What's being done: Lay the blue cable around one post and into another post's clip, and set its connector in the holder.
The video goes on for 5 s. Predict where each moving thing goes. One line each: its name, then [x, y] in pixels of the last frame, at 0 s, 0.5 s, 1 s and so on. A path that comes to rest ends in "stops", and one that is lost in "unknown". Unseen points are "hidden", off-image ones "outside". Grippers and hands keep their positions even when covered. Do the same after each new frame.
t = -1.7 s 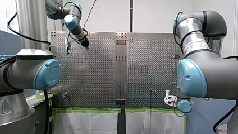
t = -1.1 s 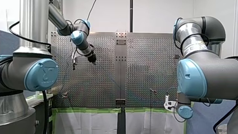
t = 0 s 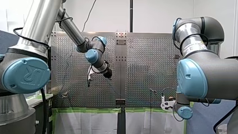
robot's left gripper: [111, 76] [118, 87] [122, 88] [127, 88] [131, 91] [133, 98] [132, 101] [132, 98] stops
robot's right gripper: [172, 101] [170, 96] [169, 96] [169, 95] [169, 95] [169, 95] [169, 95] [169, 95] [170, 95] stops

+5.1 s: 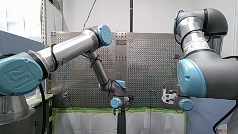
blue cable: [105, 75] [106, 73] [107, 72] [108, 73] [108, 72] [108, 72] [108, 72] [108, 71] stops
robot's left gripper: [133, 99] [137, 97] [140, 96] [140, 96] [141, 94] [141, 97] [141, 97] [139, 96] [138, 94] stops
robot's right gripper: [172, 94] [178, 93] [183, 91] [185, 96] [183, 95] [181, 94] [180, 95] [180, 96] [178, 94] [178, 91] [177, 92]

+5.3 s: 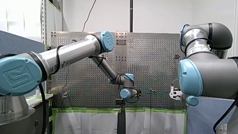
robot's left gripper: [140, 93] [143, 95] [149, 94] [152, 94] [153, 92] [154, 92] [152, 95] [149, 97] [149, 98] [147, 99] [146, 100]

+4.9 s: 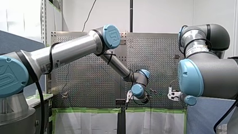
robot's left gripper: [146, 100] [144, 94] [143, 95] [142, 95] [142, 95] [141, 96] [140, 98] [141, 95] [140, 94] stops
robot's right gripper: [175, 94] [175, 94] [174, 94] [173, 98] [174, 96] [174, 93] stops

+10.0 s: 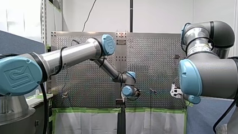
robot's left gripper: [139, 93] [138, 90] [137, 89] [137, 90] [138, 92] [139, 94] [140, 95] [145, 92] [148, 92] stops

